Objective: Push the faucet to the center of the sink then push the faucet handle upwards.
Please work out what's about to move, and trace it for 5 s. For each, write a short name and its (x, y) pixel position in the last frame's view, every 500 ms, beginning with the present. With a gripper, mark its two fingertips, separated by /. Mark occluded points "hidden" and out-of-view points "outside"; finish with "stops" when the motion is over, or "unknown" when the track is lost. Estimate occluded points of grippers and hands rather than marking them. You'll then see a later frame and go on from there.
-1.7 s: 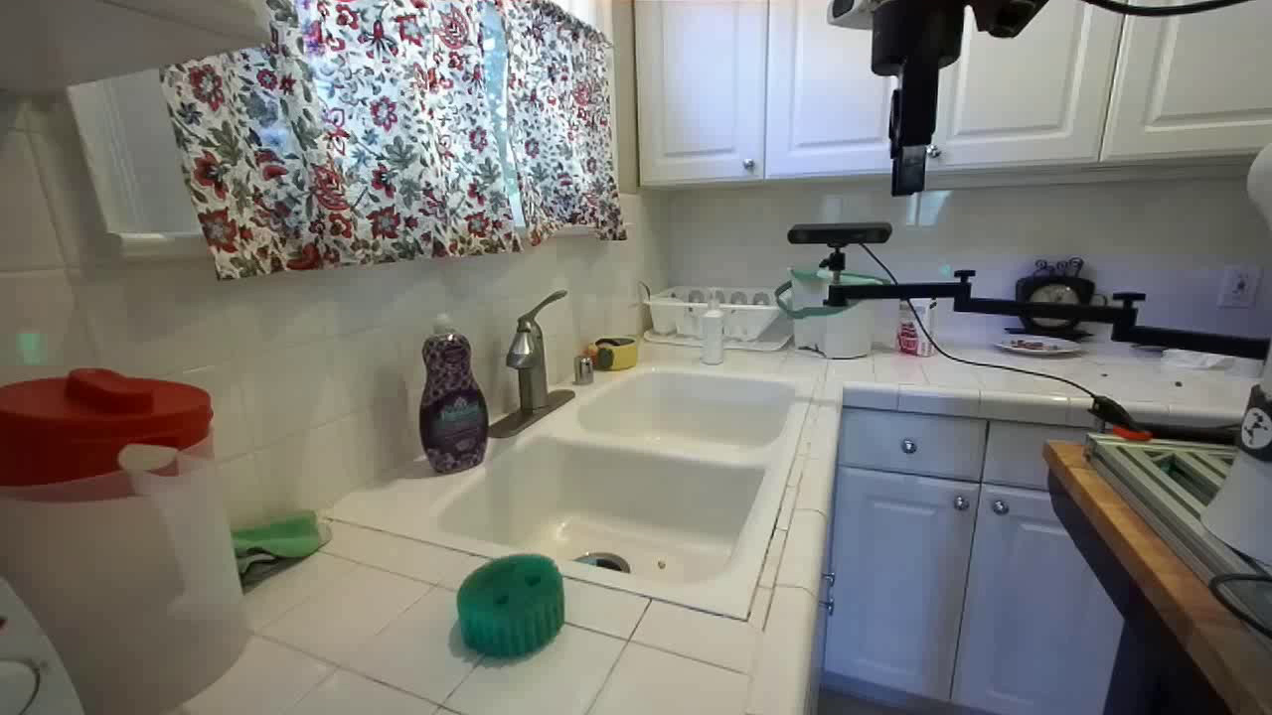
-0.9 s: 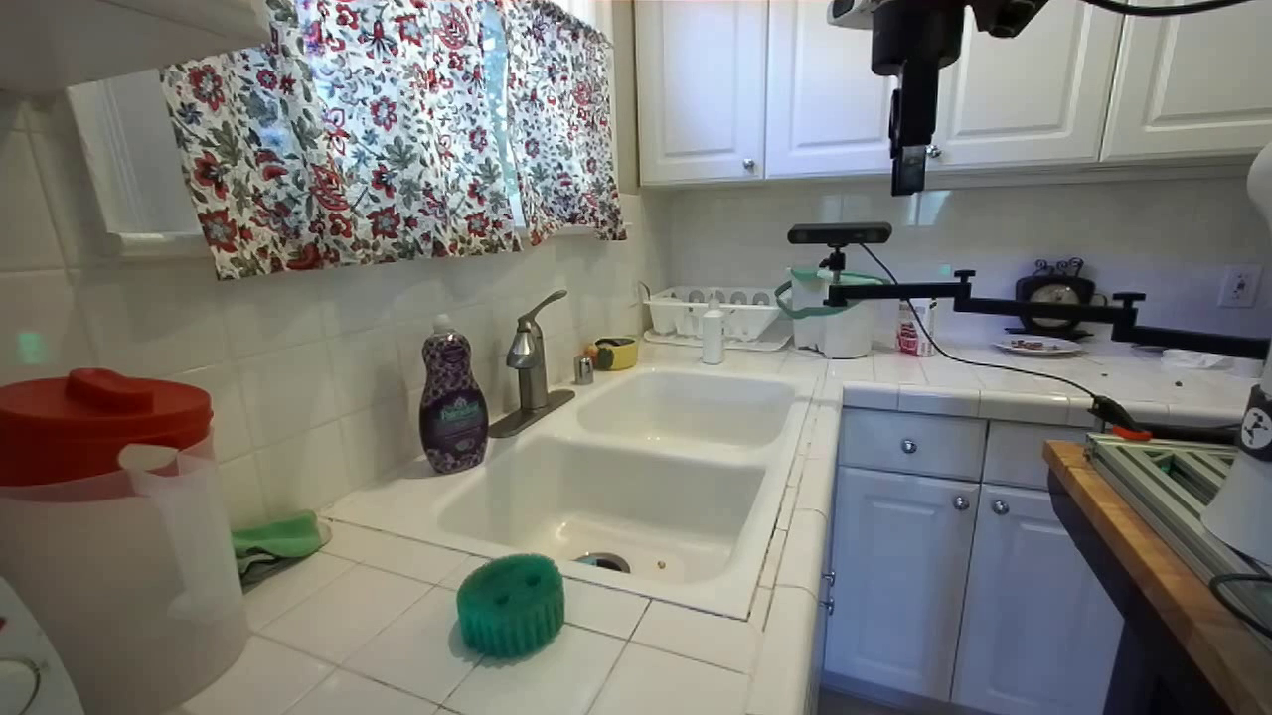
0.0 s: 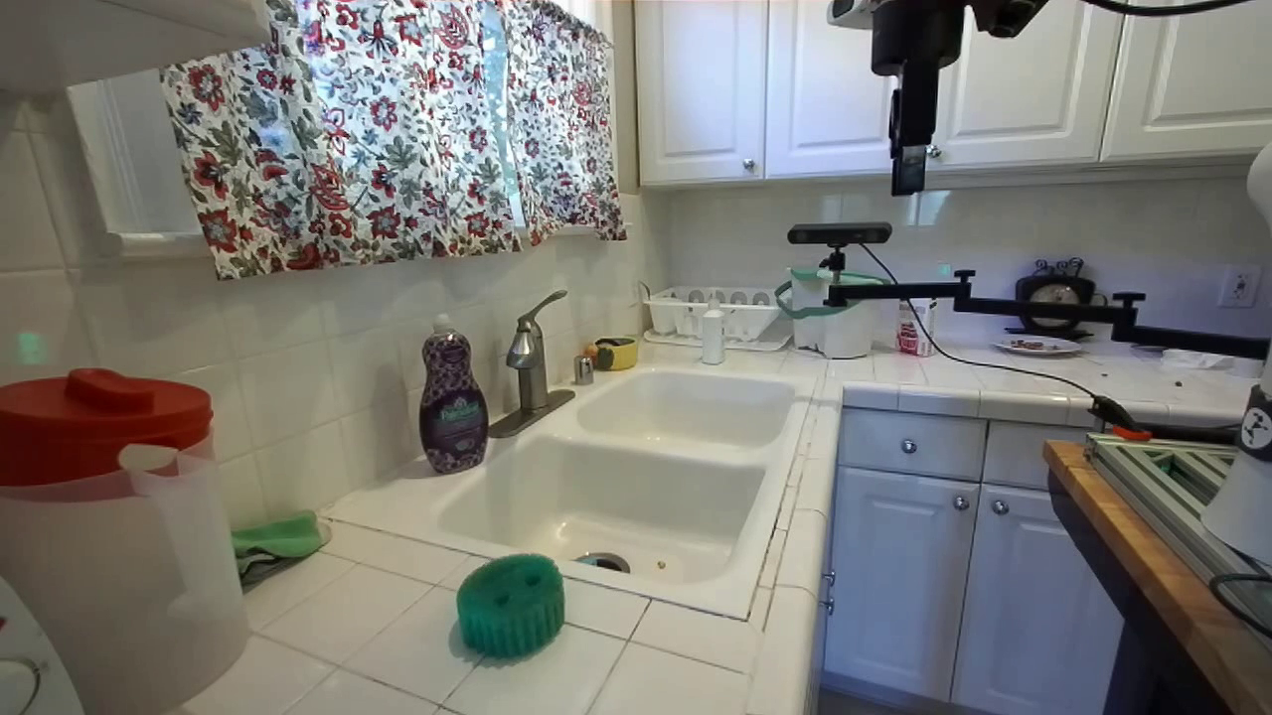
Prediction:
gripper: (900, 195)/(907, 193) (900, 195)/(907, 193) (900, 195)/(907, 193) (899, 195)/(907, 193) (839, 161)/(839, 157) (768, 137)/(746, 127) (717, 138)/(686, 127) (711, 140)/(680, 128) (682, 161)/(646, 149) (630, 187)/(590, 173) (613, 220)/(566, 206)

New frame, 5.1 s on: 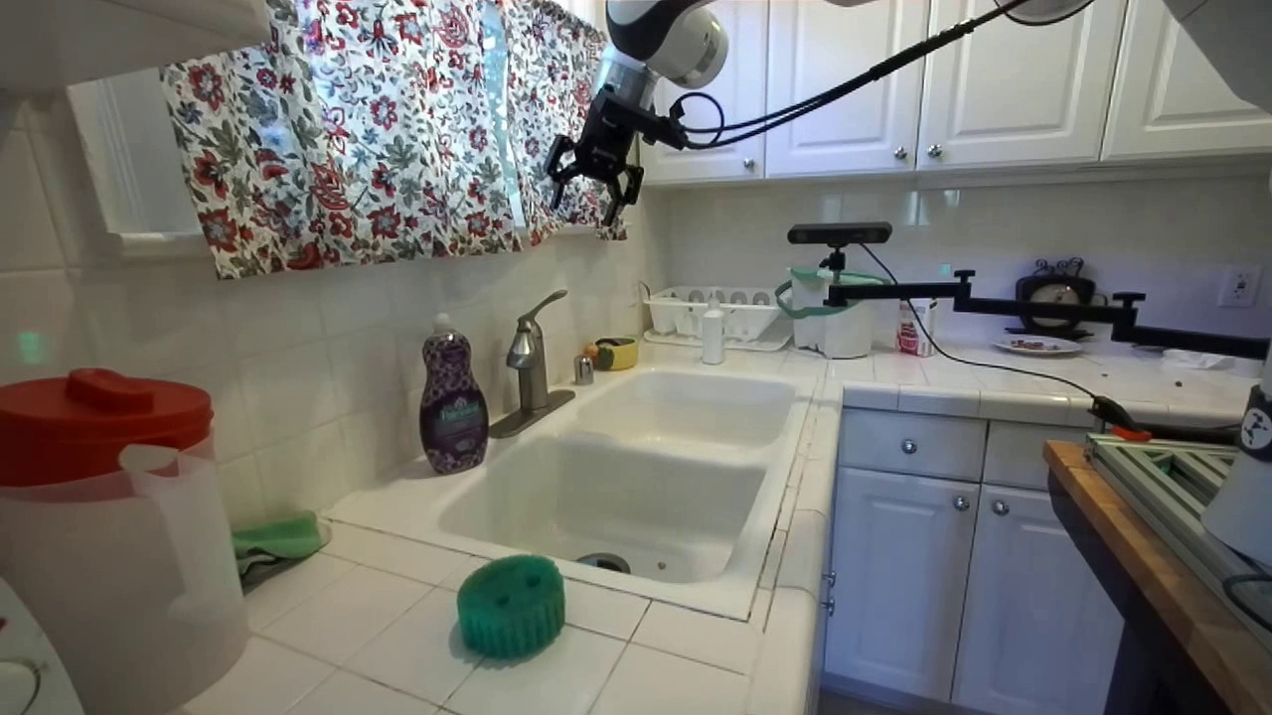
gripper: (606, 225)/(557, 210) (606, 228)/(557, 213) (596, 275)/(547, 263) (581, 309)/(531, 297) (590, 327)/(540, 318) (583, 328)/(532, 318) (570, 316)/(526, 305) (537, 318)/(522, 315) (512, 323)/(511, 323) (511, 342)/(511, 342) (531, 335)/(530, 335)

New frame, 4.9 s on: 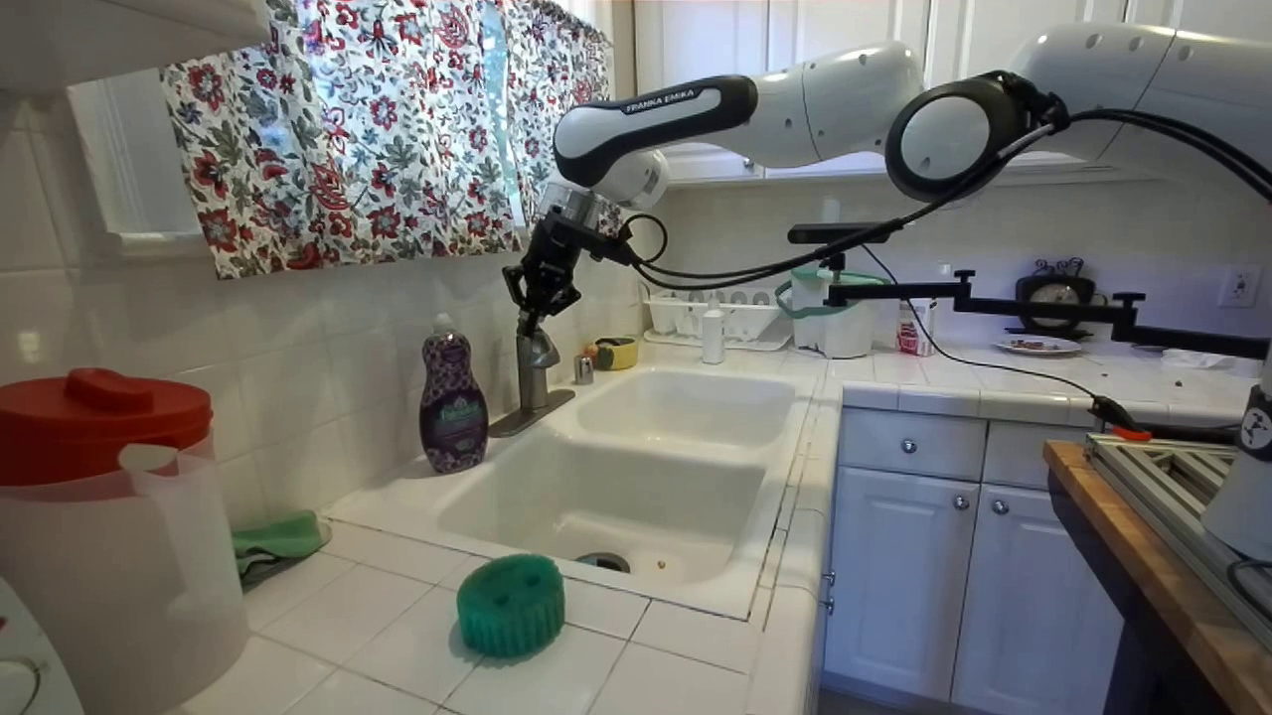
metal faucet spout: (541, 352) (573, 345) stops
gripper: (526, 337)/(526, 337) (572, 331)/(572, 331) (583, 345)/(583, 345) (555, 292)/(554, 292) (548, 275)/(548, 275) (565, 280)/(564, 279) (565, 285)/(545, 279) (562, 286)/(544, 278) (583, 292)/(548, 275) (598, 304)/(560, 285) (595, 308)/(557, 290)

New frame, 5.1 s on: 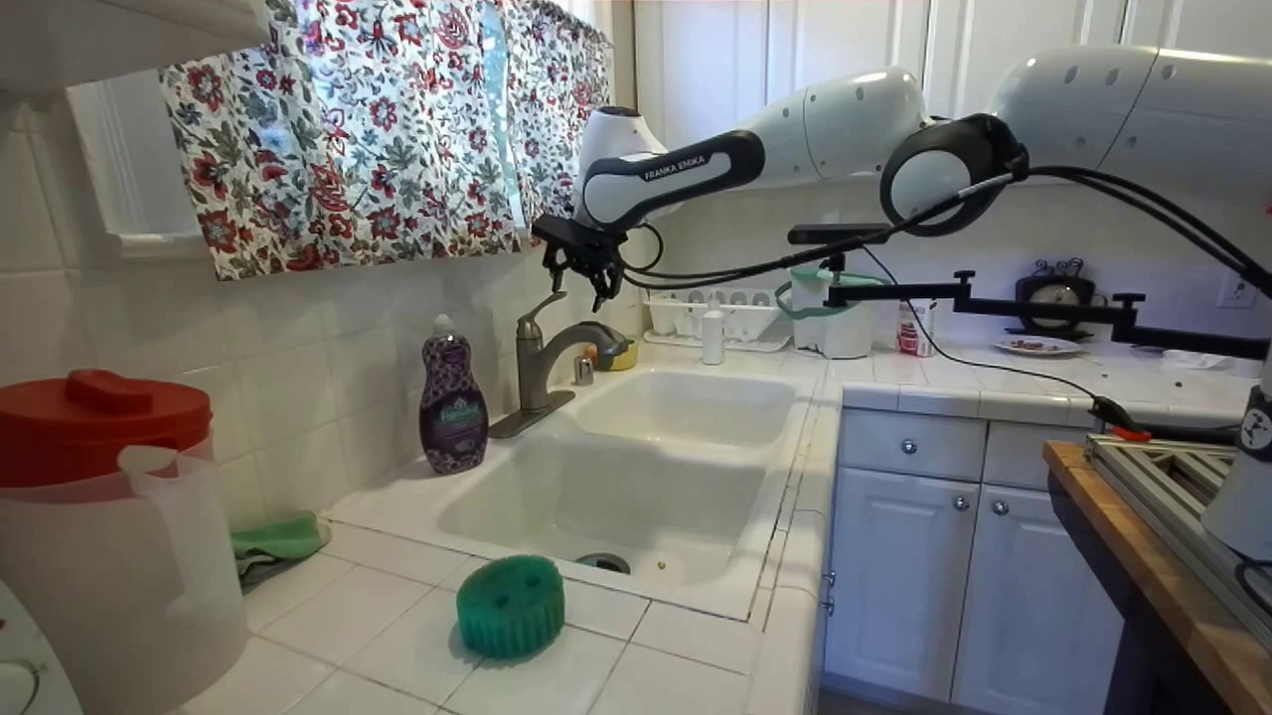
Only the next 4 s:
gripper: (594, 308)/(557, 290) (588, 305)/(554, 289) (564, 295)/(553, 289) (551, 281)/(545, 278) (531, 266)/(522, 261) (506, 255)/(505, 254) (563, 259)/(562, 259) (638, 279)/(638, 279) (716, 276)/(716, 276)

